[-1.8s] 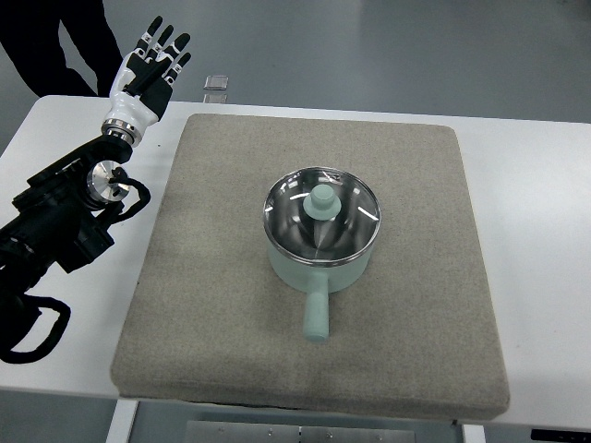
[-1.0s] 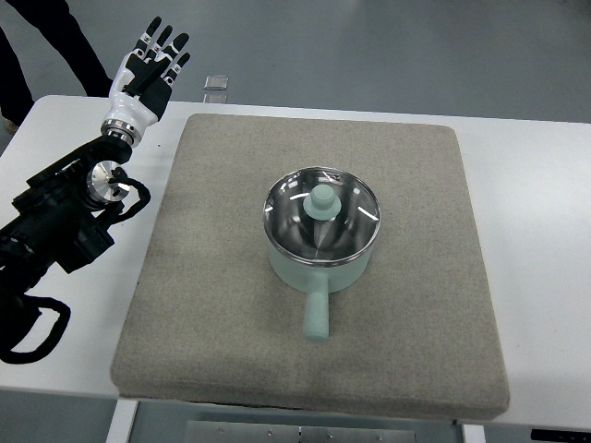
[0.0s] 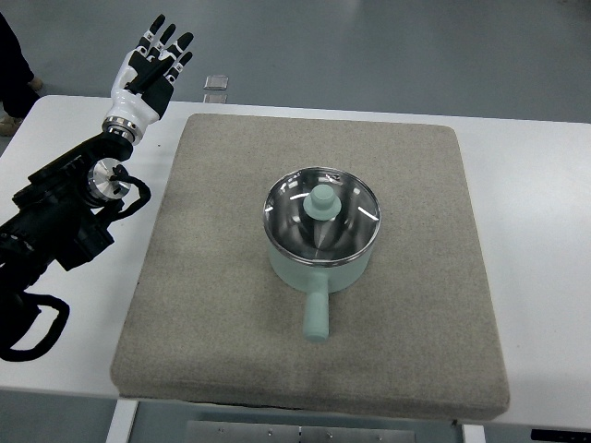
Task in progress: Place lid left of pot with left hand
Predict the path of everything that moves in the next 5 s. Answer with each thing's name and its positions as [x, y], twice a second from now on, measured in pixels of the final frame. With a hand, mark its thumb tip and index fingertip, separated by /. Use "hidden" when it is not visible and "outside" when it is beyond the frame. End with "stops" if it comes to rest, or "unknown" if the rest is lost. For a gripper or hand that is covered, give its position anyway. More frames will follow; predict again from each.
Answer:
white and black robot hand: [190, 35]/[163, 17] [189, 40]/[162, 21] [188, 39]/[160, 20] [189, 35]/[162, 17] [222, 19]/[186, 6] [294, 57]/[296, 4] [311, 137]/[376, 67] [292, 178]/[383, 134] [276, 193]/[366, 168] [271, 203]/[360, 188] [277, 208]/[365, 196]

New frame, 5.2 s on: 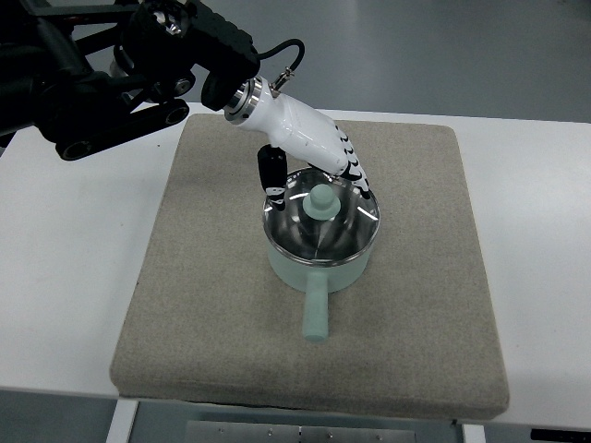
glass lid with mint green knob: [321, 214] [321, 214] [321, 214] [321, 214] [322, 214] [324, 212] [327, 208] [326, 192] [274, 150] [233, 137] [222, 156]
white and black robot hand: [281, 209]/[368, 197] [286, 208]/[371, 193] [296, 208]/[356, 202] [305, 206]/[346, 204] [309, 204]/[337, 204] [313, 202]/[339, 202] [318, 195]/[345, 195] [315, 179]/[342, 178] [263, 139]/[288, 133] [222, 128]/[243, 119] [212, 149]/[232, 140]

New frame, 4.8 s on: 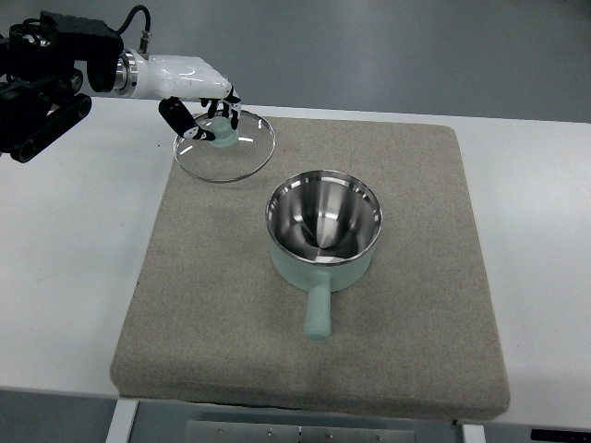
glass lid with mint green knob: [224, 146] [220, 170] [220, 176] [220, 179] [219, 184] stops
white and black robot hand: [214, 138]/[235, 128] [210, 163]/[229, 154] [210, 169]/[229, 160] [210, 173]/[229, 164] [203, 181]/[241, 157] [213, 159]/[262, 108] [231, 108]/[256, 38] [233, 55]/[215, 0] [225, 20]/[189, 0] [205, 31]/[175, 16] [197, 28]/[172, 13]

